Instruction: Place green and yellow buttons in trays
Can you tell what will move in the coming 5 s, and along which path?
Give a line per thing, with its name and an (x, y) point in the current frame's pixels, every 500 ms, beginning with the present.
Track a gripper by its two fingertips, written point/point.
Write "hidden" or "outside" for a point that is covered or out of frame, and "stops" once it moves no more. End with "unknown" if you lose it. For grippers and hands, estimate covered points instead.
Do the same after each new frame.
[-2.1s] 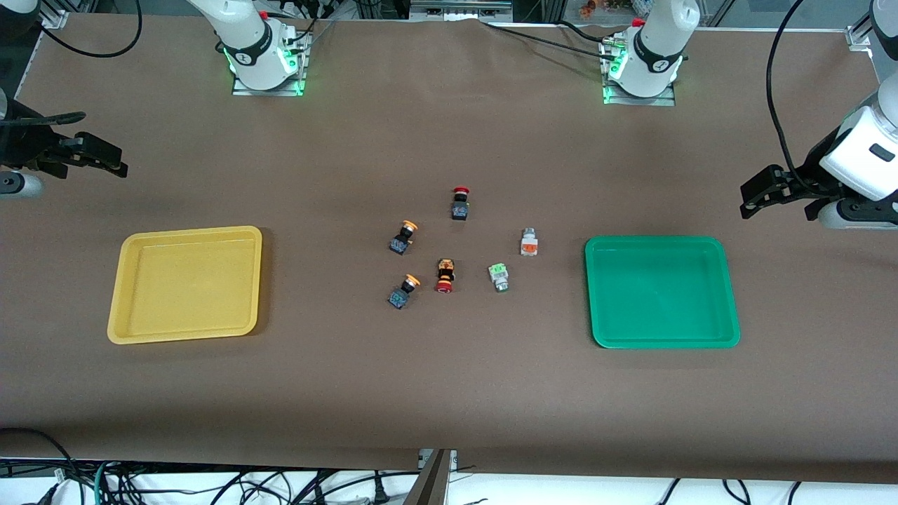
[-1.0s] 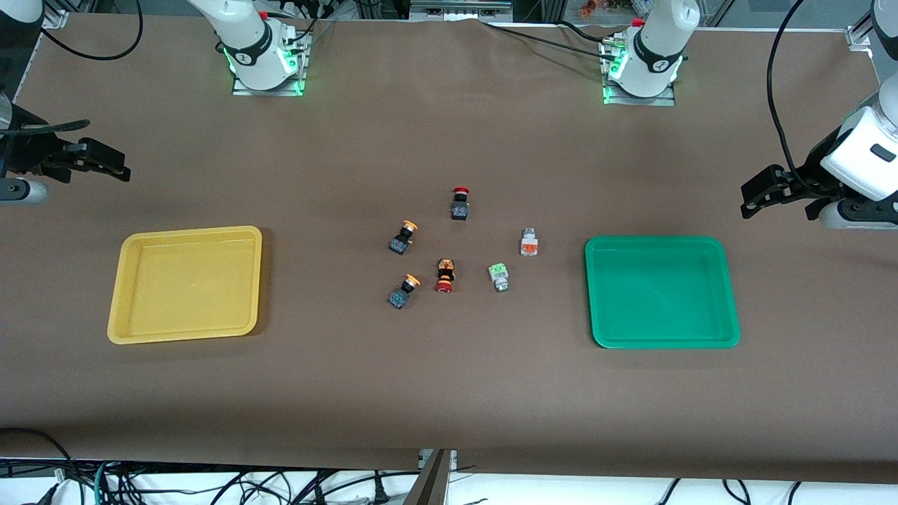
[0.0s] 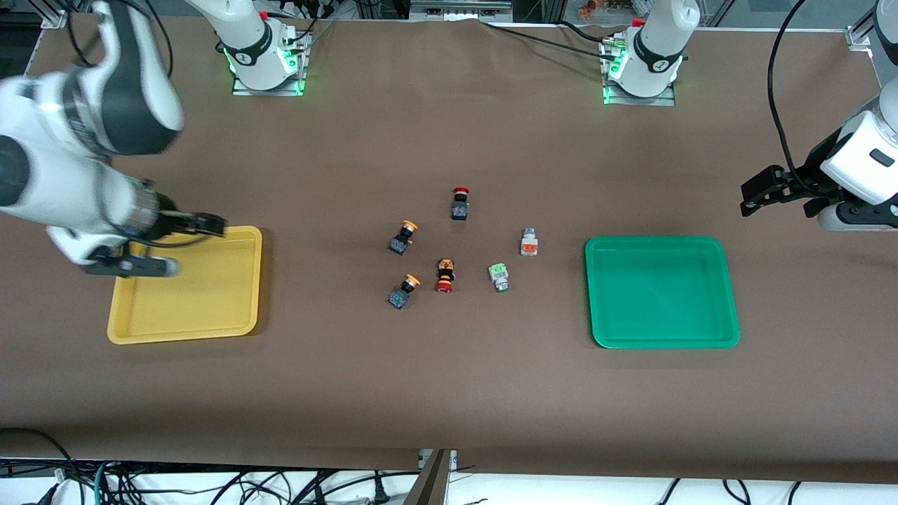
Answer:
yellow-capped push button: (403, 237) (403, 237) (403, 237) (403, 237) (403, 237) (342, 251) (221, 269) (168, 275) (159, 276) stops
robot's left gripper: (745, 210)/(803, 211) (742, 211)/(801, 212) (730, 239)/(787, 241) (689, 252)/(741, 256) (637, 264)/(683, 272) (630, 268)/(676, 273) (576, 251)/(617, 247) (527, 247)/(564, 242) (511, 246)/(546, 242) (517, 245)/(542, 242) (525, 245)/(541, 243)
robot's right gripper: (171, 229)/(218, 231) (299, 249)/(339, 261) (378, 244)/(410, 262) (385, 241)/(416, 258) (391, 238)/(412, 249) (355, 256)/(371, 262) (196, 280)/(215, 282) (155, 282)/(173, 281) (141, 279)/(162, 279) (160, 300)/(200, 298) (250, 300)/(287, 310)

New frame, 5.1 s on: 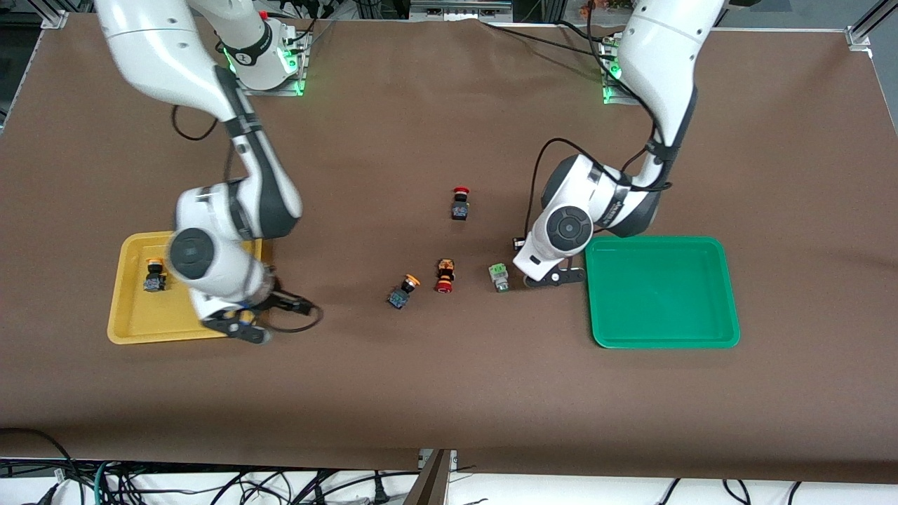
yellow-capped push button: (404, 292) (404, 292) (401, 292) (398, 293) (324, 289) (230, 285) (207, 280) stops
white and green button: (498, 276) (498, 276) (498, 276) (498, 276) (498, 276) (498, 276) hidden hidden hidden (608, 267) (631, 273)
robot's left gripper: (529, 245)/(545, 243) (620, 266)/(640, 269) (670, 292)/(687, 295) (657, 294)/(688, 302) (619, 285)/(656, 287) (509, 287)/(545, 279) (482, 285)/(513, 271) (487, 281)/(501, 276) (527, 290)/(542, 286) (609, 261)/(626, 259) (618, 273)/(634, 272)
robot's right gripper: (264, 299)/(301, 311) (359, 297)/(391, 315) (385, 289)/(416, 305) (389, 294)/(403, 301) (287, 297)/(303, 301) (199, 289)/(216, 289) (198, 278)/(215, 277) (160, 288)/(202, 284) (110, 262)/(159, 259) (66, 185)/(119, 180) (46, 169)/(108, 164)

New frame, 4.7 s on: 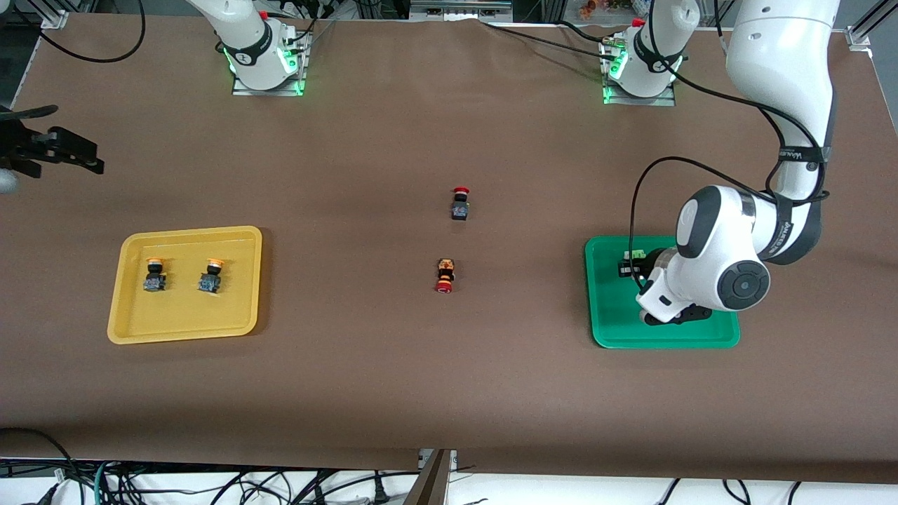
white and green button: (634, 262) (629, 280) stops
robot's left gripper: (624, 263)/(641, 261) (619, 279)/(635, 278) (626, 287)/(651, 284) (643, 292)/(681, 294) (688, 254)/(734, 260) (737, 181)/(793, 191) (748, 171)/(803, 177) (745, 178)/(799, 183) (757, 190)/(815, 193) (764, 198)/(822, 201) (762, 200)/(821, 203)

